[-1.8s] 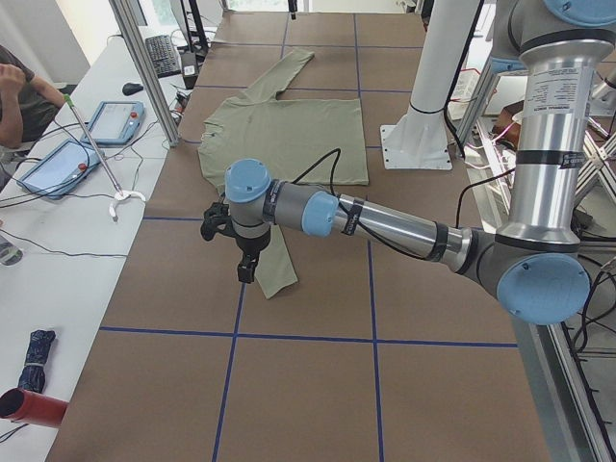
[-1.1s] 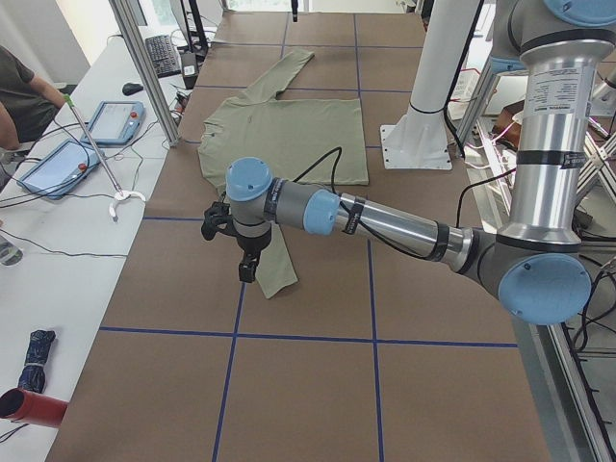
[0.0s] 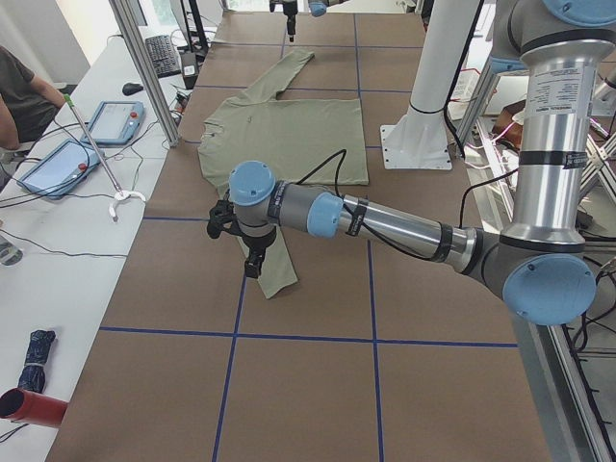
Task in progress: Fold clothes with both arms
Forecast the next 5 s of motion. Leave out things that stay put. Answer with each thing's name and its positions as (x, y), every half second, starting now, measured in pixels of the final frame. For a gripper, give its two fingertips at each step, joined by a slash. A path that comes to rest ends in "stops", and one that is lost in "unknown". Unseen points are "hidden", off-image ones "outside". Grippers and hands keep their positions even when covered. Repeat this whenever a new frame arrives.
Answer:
robot's left gripper: (257, 273)/(267, 242) (257, 268)/(267, 238) (255, 267)/(266, 236) (255, 266)/(266, 235) (255, 266)/(266, 236) (255, 264)/(266, 234) (257, 256)/(268, 226) (257, 251)/(269, 221) (257, 248)/(269, 218) (258, 246)/(268, 216) (259, 268)/(268, 238)
robot's right gripper: (293, 43)/(294, 36) (295, 47)/(300, 41) (298, 51)/(302, 45) (298, 52)/(301, 48) (299, 52)/(300, 51) (296, 49)/(297, 49) (287, 52)/(287, 52) (269, 95)/(269, 95) (255, 135)/(256, 135) (257, 161)/(262, 158) (249, 144)/(261, 139)

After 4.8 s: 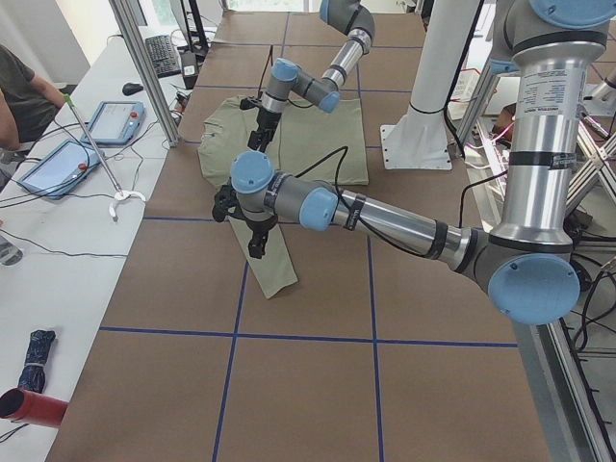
olive green long-sleeve shirt: (275, 159) (275, 159) (275, 159) (275, 159) (275, 159) (276, 157) (277, 154) (277, 152) (279, 148) (281, 144) (282, 141)
robot's left gripper: (261, 254)/(270, 224) (254, 291)/(261, 262) (265, 299)/(270, 273) (272, 298)/(277, 275) (275, 301)/(279, 281) (273, 289)/(275, 281) (272, 259)/(272, 258) (273, 174)/(273, 173) (277, 100)/(277, 99) (283, 81)/(283, 80) (291, 86)/(288, 68)
robot's right gripper: (251, 156)/(260, 152) (258, 117)/(270, 114) (272, 80)/(281, 79) (274, 78)/(282, 76) (274, 78)/(283, 76) (275, 78)/(283, 76) (276, 78)/(284, 76) (273, 65)/(282, 62) (276, 49)/(282, 44) stops

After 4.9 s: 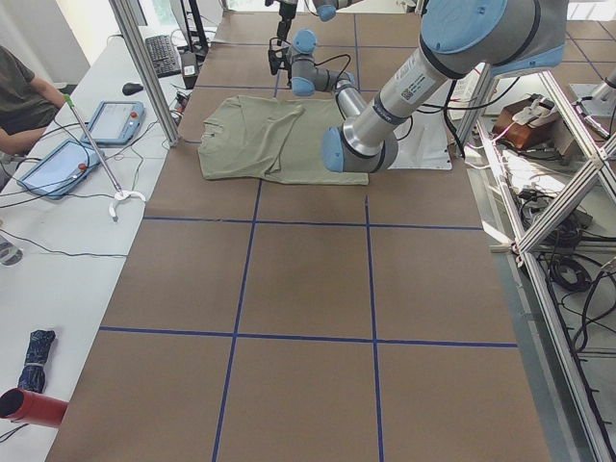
robot's left gripper: (289, 85)/(287, 68) (313, 100)/(309, 80) (319, 121)/(315, 101) (323, 130)/(318, 110) (324, 131)/(319, 112) (324, 131)/(319, 112) (324, 131)/(319, 112) (324, 131)/(319, 112) (332, 143)/(326, 125) (359, 174)/(351, 159) (364, 185)/(355, 172)
robot's right gripper: (280, 47)/(284, 42) (300, 63)/(307, 58) (338, 85)/(345, 80) (357, 97)/(364, 91) (357, 101)/(364, 96) (357, 102)/(364, 97) (357, 103)/(362, 99) (358, 102)/(359, 101) (356, 99)/(356, 99) stops

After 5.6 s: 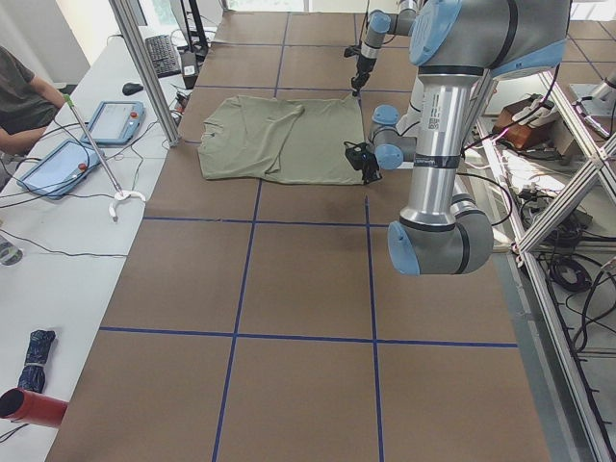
olive green long-sleeve shirt: (282, 141) (290, 139) (296, 138) (283, 140) (272, 142) (268, 142) (263, 143) stops
robot's left gripper: (366, 185)/(363, 180) (372, 171)/(372, 171) (389, 154)/(389, 154) (353, 137)/(353, 136) (288, 148)/(287, 147) (249, 171)/(249, 170) (235, 183)/(235, 182) (233, 191)/(230, 181) (232, 188)/(229, 175) (232, 188)/(229, 175) (232, 183)/(229, 170)
robot's right gripper: (354, 96)/(355, 96) (356, 92)/(356, 92) (366, 78)/(366, 78) (341, 74)/(341, 74) (291, 81)/(292, 81) (256, 87)/(257, 87) (243, 96)/(243, 95) (239, 97)/(242, 96) (259, 97)/(269, 90) (285, 98)/(297, 92) (293, 104)/(304, 98)

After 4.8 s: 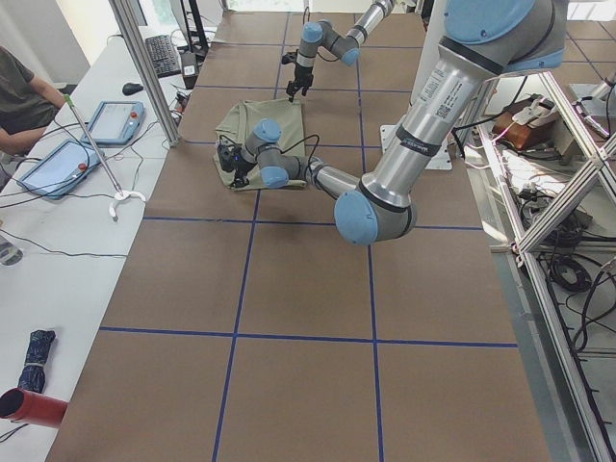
olive green long-sleeve shirt: (260, 143) (260, 143) (260, 143) (270, 138) (290, 129) (308, 126) (326, 123) (327, 123) (327, 123) (319, 126) (308, 131)
robot's left gripper: (232, 186)/(229, 173) (236, 174)/(233, 160) (252, 169)/(248, 154) (273, 166)/(268, 151) (290, 162)/(285, 146) (306, 160)/(300, 143) (323, 162)/(316, 146) (319, 167)/(312, 154) (313, 171)/(308, 160) (308, 166)/(308, 166) (270, 158)/(270, 157)
robot's right gripper: (291, 102)/(303, 96) (295, 105)/(302, 101) (298, 103)/(298, 103) (309, 91)/(309, 91) (344, 84)/(344, 84) (380, 91)/(380, 90) (389, 92)/(392, 89) (343, 87)/(353, 81) (322, 85)/(331, 80) (318, 86)/(328, 80) (315, 85)/(325, 80)

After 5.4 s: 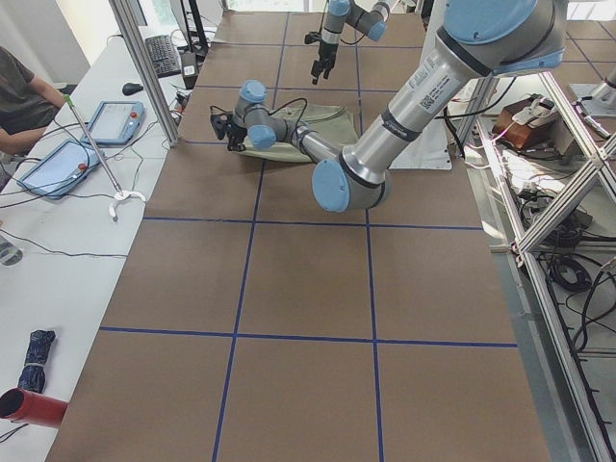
olive green long-sleeve shirt: (300, 134) (289, 138) (278, 143) stops
robot's left gripper: (229, 150)/(228, 149) (207, 145)/(207, 144) (238, 145)/(233, 131) (248, 145)/(243, 130) (249, 149)/(244, 134) stops
robot's right gripper: (315, 85)/(325, 80) (313, 86)/(324, 81) (310, 103)/(319, 97) (320, 118)/(321, 108) (328, 123)/(322, 111) (330, 125)/(322, 112) (327, 107)/(317, 95) (319, 111)/(311, 98) (307, 123)/(300, 109) (304, 124)/(300, 116) (300, 125)/(299, 123)

